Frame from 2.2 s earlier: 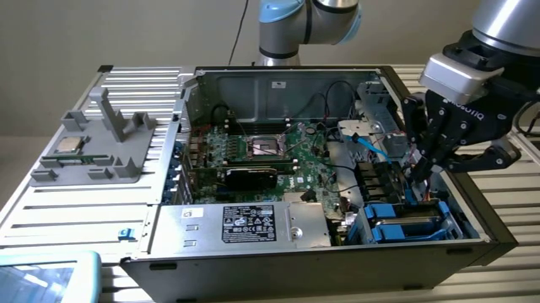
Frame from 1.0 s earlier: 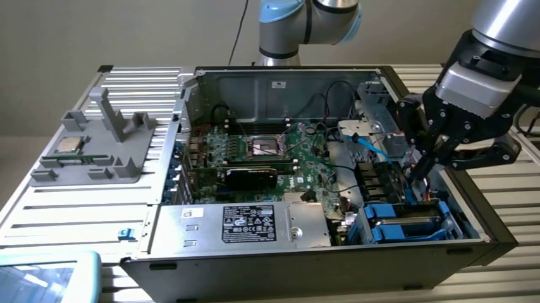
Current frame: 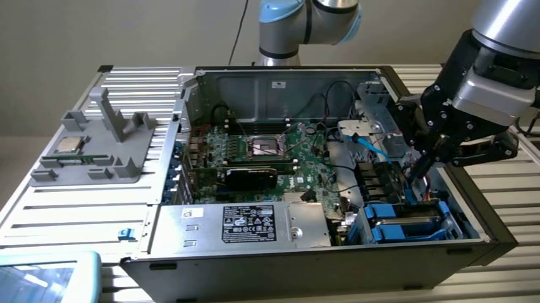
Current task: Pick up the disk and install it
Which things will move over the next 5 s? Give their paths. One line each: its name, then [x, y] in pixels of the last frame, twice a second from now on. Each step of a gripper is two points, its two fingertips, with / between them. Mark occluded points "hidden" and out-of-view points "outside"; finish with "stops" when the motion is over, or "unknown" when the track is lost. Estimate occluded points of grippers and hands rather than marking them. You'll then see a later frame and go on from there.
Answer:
gripper: [419, 170]/[419, 170] [419, 170]/[419, 170] [418, 170]/[419, 170] [418, 170]/[418, 170] [417, 169]/[417, 169] [417, 169]/[418, 169] [419, 170]/[419, 170] [419, 174]/[419, 174] [420, 179]/[420, 179] [419, 184]/[419, 184] [418, 188]/[418, 188]

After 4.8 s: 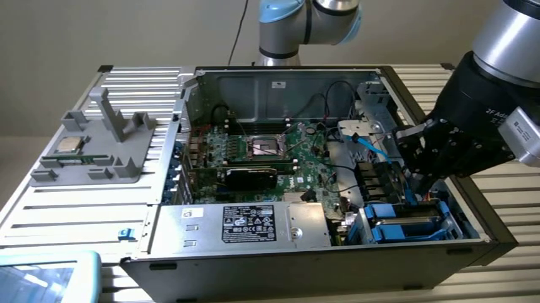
gripper: [418, 186]/[419, 186] [417, 190]/[417, 190] [416, 195]/[416, 195] [415, 197]/[416, 197] [415, 199]/[416, 199] [414, 199]/[415, 199] [414, 200]/[414, 200] [413, 200]/[414, 200] [413, 200]/[414, 200] [415, 196]/[416, 196] [422, 194]/[423, 194]

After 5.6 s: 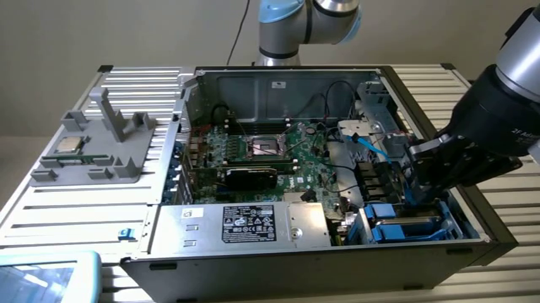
gripper: [423, 195]/[423, 195] [422, 196]/[422, 196] [420, 197]/[420, 197] [420, 197]/[421, 197] [422, 197]/[422, 197] [421, 198]/[422, 198] [421, 199]/[421, 199] [425, 194]/[425, 194] [431, 190]/[432, 190] [434, 190]/[435, 190] [436, 196]/[436, 196]

